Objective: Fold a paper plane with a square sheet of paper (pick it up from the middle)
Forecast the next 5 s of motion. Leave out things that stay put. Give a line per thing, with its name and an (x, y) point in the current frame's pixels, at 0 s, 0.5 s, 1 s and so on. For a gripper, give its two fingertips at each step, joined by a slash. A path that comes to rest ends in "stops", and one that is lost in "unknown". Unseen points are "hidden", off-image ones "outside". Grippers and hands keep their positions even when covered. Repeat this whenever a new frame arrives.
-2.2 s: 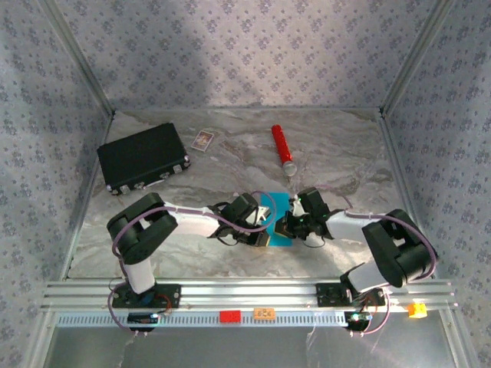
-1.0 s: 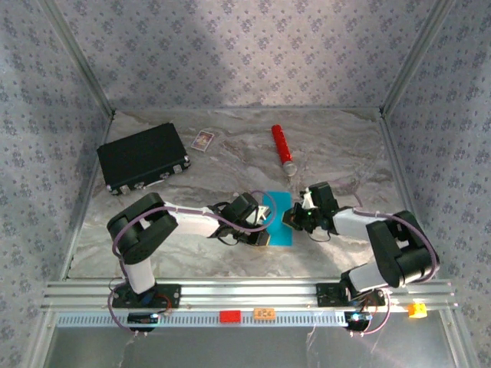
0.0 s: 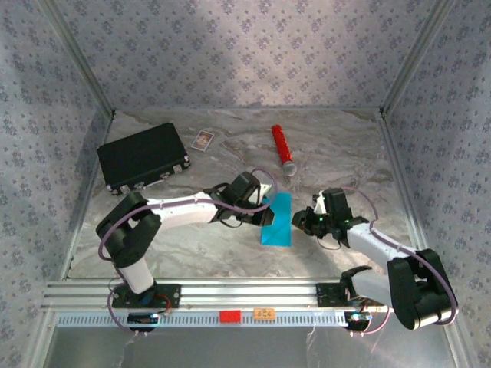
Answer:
turquoise paper sheet: (276, 219) (276, 219) (278, 219) (278, 219) (278, 220) (278, 220) (278, 220) (277, 220) (276, 220) (279, 213) (289, 208)
robot's left gripper: (271, 220)/(272, 221) (270, 223)/(270, 223) (269, 226)/(269, 226) (271, 227)/(271, 227) (271, 227)/(271, 227) (271, 227)/(271, 227) (271, 227)/(271, 227) (271, 227)/(271, 227) (266, 227)/(269, 228) (257, 215)/(262, 216) (228, 206)/(238, 206)
robot's right gripper: (291, 221)/(293, 223) (286, 228)/(291, 232) (283, 238)/(291, 243) (282, 234)/(290, 240) (281, 219)/(289, 225) (284, 217)/(290, 223) (284, 219)/(289, 224) (285, 219)/(287, 222) (286, 219)/(287, 220) (288, 213)/(288, 214) (293, 204)/(294, 204)

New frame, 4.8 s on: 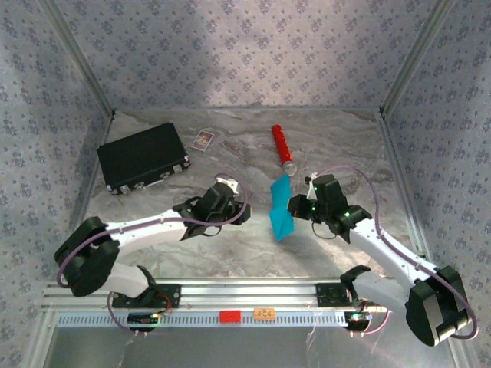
turquoise paper sheet: (282, 208) (295, 209) (287, 213) (270, 217) stops
robot's left gripper: (241, 208)/(248, 209) (216, 202)/(229, 201) (179, 205)/(192, 200) (174, 210)/(187, 204) (205, 213)/(215, 210) (235, 214)/(243, 212) (246, 216)/(254, 214) (250, 219)/(257, 217) (253, 219)/(259, 217) (255, 218)/(262, 216) (251, 219)/(259, 215)
robot's right gripper: (289, 205)/(289, 205) (303, 203)/(304, 203) (286, 209)/(287, 209) (253, 217)/(262, 215) (287, 217)/(288, 218) (279, 220)/(279, 221) stops

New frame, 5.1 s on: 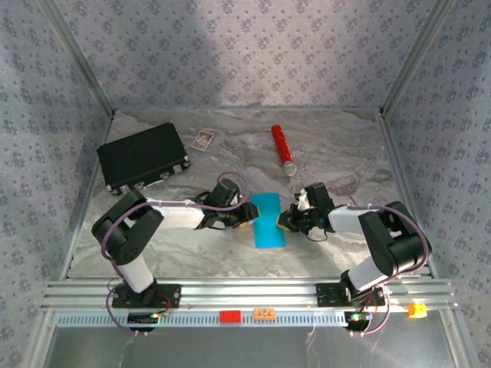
robot's right gripper: (278, 223)/(278, 224) (278, 223)/(278, 224) (278, 223)/(278, 224) (278, 223)/(278, 224) (278, 223)/(278, 224) (278, 222)/(280, 223) (277, 213)/(288, 216) (254, 242)/(266, 228) (249, 245)/(258, 230) (253, 236)/(256, 231) (253, 238)/(257, 231)

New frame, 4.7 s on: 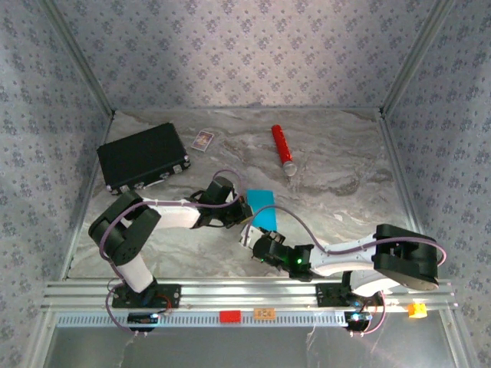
robot's left gripper: (252, 215)/(252, 215) (252, 215)/(252, 215) (252, 215)/(252, 215) (247, 215)/(253, 211) (233, 209)/(243, 204) (233, 208)/(241, 205) (247, 204)/(250, 203) (251, 212)/(252, 211) stops
robot's right gripper: (253, 236)/(256, 231) (253, 238)/(257, 231) (255, 236)/(256, 234) (257, 233)/(258, 233) (257, 228)/(257, 228) (255, 231)/(256, 231) (254, 238)/(254, 238) (254, 239)/(254, 239) (260, 232)/(260, 232) (264, 230)/(264, 230) (266, 231)/(267, 231)

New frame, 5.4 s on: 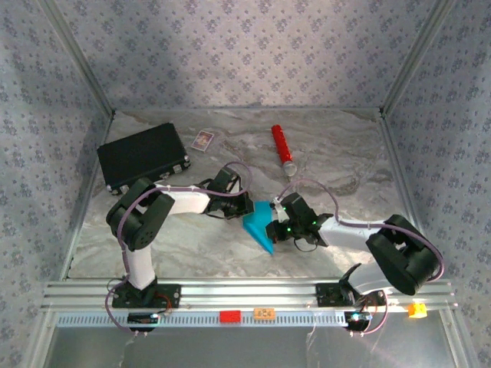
robot's left gripper: (252, 212)/(253, 211) (252, 212)/(253, 211) (252, 212)/(253, 211) (252, 212)/(253, 211) (252, 212)/(253, 211) (252, 211)/(253, 211) (246, 200)/(250, 199) (255, 221)/(255, 221) (258, 223)/(258, 223) (257, 227)/(257, 227) (256, 230)/(256, 230)

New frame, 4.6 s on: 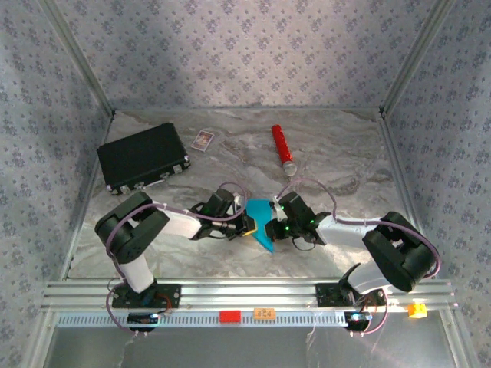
robot's right gripper: (267, 230)/(267, 230) (266, 230)/(268, 230) (263, 231)/(265, 230) (254, 239)/(255, 239) (257, 244)/(257, 244) (259, 246)/(260, 246) (269, 251)/(270, 250) (275, 251)/(276, 251) (261, 237)/(262, 237) (256, 238)/(257, 238) (261, 243)/(262, 243)

